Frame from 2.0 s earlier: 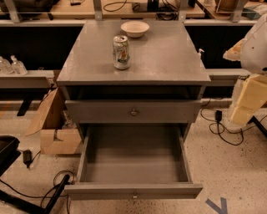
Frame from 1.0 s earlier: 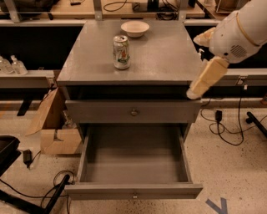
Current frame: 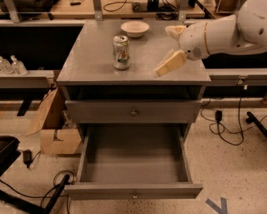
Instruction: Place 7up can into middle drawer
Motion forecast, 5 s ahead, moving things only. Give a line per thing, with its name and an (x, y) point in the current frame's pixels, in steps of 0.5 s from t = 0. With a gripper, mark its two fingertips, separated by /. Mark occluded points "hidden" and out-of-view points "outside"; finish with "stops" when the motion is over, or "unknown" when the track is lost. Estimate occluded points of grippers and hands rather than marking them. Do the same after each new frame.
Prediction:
7up can: (121, 52) (121, 52) (121, 52) (121, 52) (121, 52) (121, 52) (121, 52) (120, 52) (119, 51) (121, 50) (129, 62)
robot gripper: (155, 74)/(166, 28) (150, 74)/(162, 31) (144, 73)/(158, 33) (134, 71)/(153, 35) (126, 69)/(146, 36) (117, 68)/(138, 38) (111, 66)/(133, 38) (108, 55)/(124, 37) (108, 49)/(120, 36) (107, 50)/(118, 32) (113, 63)/(126, 42)

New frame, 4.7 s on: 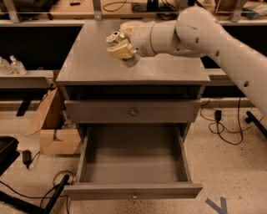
7up can: (123, 49) (132, 69) (136, 85) (134, 98) (123, 110) (110, 121) (108, 128) (106, 130) (98, 137) (90, 145) (91, 150)
robot gripper: (108, 50)/(119, 30) (115, 69)/(129, 49) (120, 84)/(135, 65) (118, 96)/(133, 80) (110, 107)/(123, 94) (99, 120)/(110, 106) (97, 127)/(108, 113) (96, 129)/(106, 115) (88, 137)/(97, 124) (81, 146)/(88, 132) (82, 152)/(89, 138)

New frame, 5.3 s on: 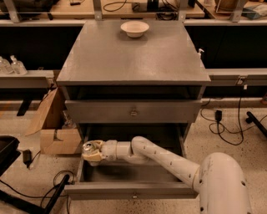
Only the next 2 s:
7up can: (92, 154) (93, 157) (93, 159) (94, 160) (94, 164)
robot gripper: (83, 155)/(90, 141) (84, 159)/(91, 145) (84, 160)/(92, 147) (84, 164)/(93, 146) (84, 173)/(95, 142)

